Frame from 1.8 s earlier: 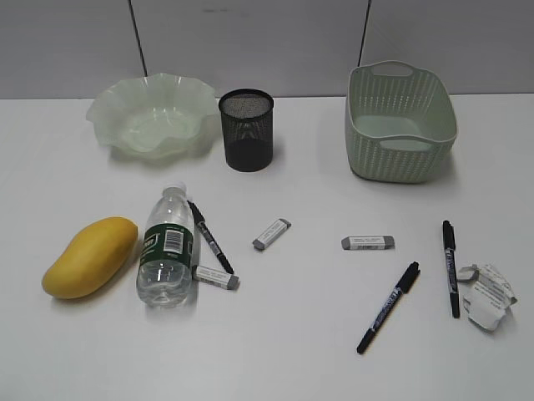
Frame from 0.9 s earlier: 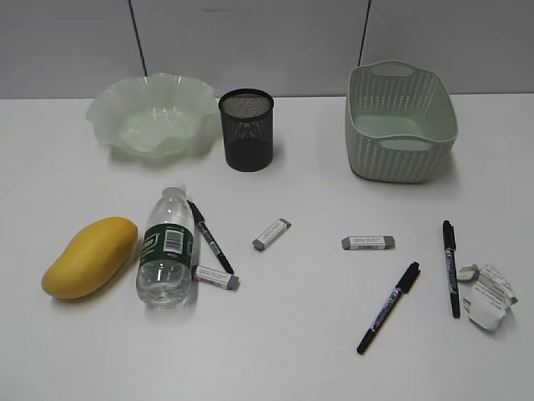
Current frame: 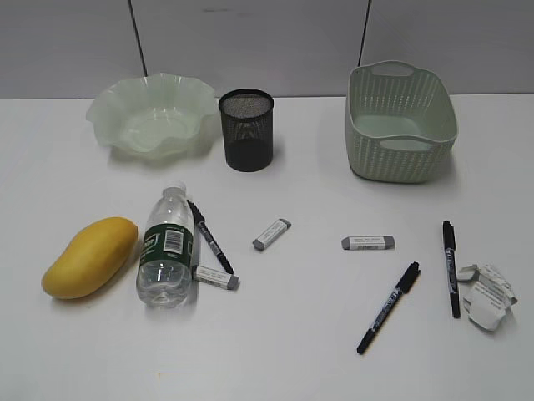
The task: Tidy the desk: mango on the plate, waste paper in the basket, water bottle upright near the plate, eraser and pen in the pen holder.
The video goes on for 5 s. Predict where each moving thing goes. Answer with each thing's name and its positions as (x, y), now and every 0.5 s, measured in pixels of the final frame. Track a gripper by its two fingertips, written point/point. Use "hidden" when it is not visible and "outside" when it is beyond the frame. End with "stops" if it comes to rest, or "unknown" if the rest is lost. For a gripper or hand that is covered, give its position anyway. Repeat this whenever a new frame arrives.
yellow mango: (90, 257) (90, 257) (90, 257) (90, 257) (90, 257) (90, 257) (90, 257) (90, 257) (90, 256) (81, 144) hidden
robot's left gripper: outside outside outside outside outside/(42, 239) (40, 253)/(76, 277) (50, 243)/(86, 266) (56, 262)/(91, 284) (56, 278)/(87, 298) (44, 227)/(77, 247) outside

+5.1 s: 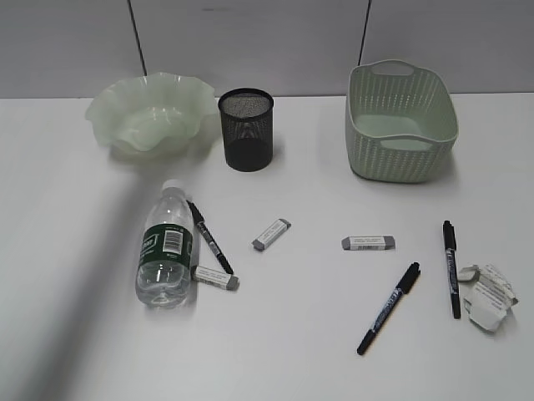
yellow mango: hidden hidden (156, 100) (162, 121) stops
robot's left gripper: outside (133, 80)/(163, 85) (139, 118)/(168, 121) (135, 93)/(167, 95) outside (19, 19)/(63, 22) outside outside stops
robot's right gripper: outside outside outside outside outside outside outside (512, 269)/outside (499, 288)/outside (497, 288)/outside (492, 299)/(527, 299)

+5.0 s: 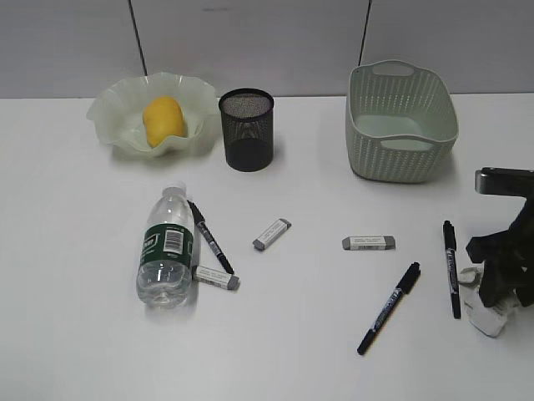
crumpled white paper: (488, 302) (499, 276) (498, 153) (437, 68) (397, 100) (392, 130) stops
robot's right gripper: (493, 299)/(526, 300) (514, 292)/(518, 292) (508, 162)/(512, 163) (454, 11)/(457, 11) (401, 104)/(412, 104) (398, 78)/(433, 77) (447, 52)/(489, 50) (532, 73)/outside outside outside outside

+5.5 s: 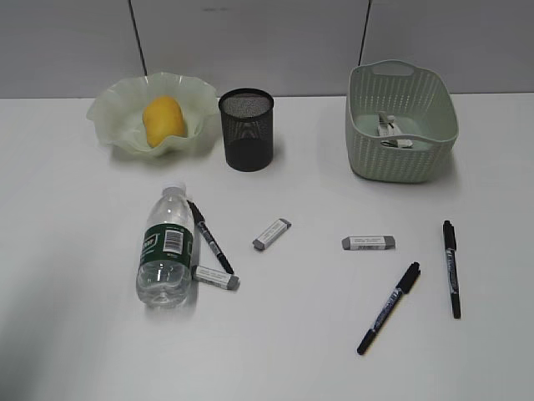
clear water bottle with green label: (167, 247) (167, 247) (167, 247) (167, 247) (167, 247) (165, 247) (165, 248) (141, 235) (90, 161) (24, 114) (34, 138)
robot's left gripper: outside (72, 156)/(116, 152) (130, 193)/(174, 192) (137, 203)/(192, 201) (141, 215)/(193, 215) (146, 226)/(194, 226) (151, 227)/(187, 227) (132, 217)/(170, 221) (78, 131)/(121, 133) outside/(23, 80) (3, 104)/(42, 110)

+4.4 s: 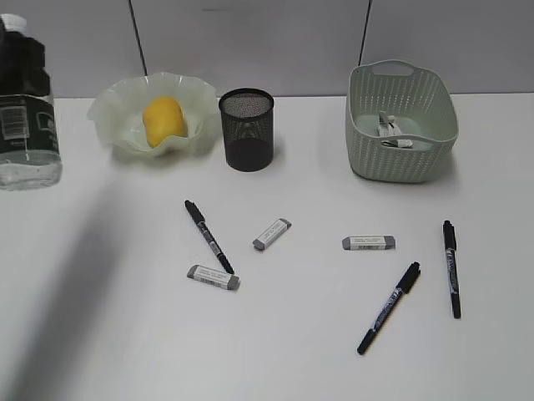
clear water bottle with green label: (23, 106) (27, 133) (53, 148) (73, 154) (81, 152) (80, 158) (74, 170) (67, 178) stops
robot's left gripper: outside/(38, 81) outside/(28, 106) (31, 130)/(69, 139) (59, 138)/(92, 147) (64, 134)/(96, 142) (64, 139)/(97, 147) (55, 167)/(100, 179) (40, 168)/(90, 180) outside/(53, 174) outside outside

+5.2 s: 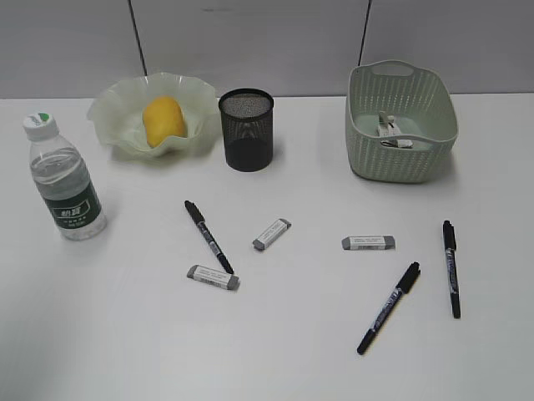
robot's right gripper: outside outside outside outside outside outside outside (440, 229)/(482, 235) (434, 239)/(466, 243) (439, 228)/(470, 231) (435, 239)/(462, 242)

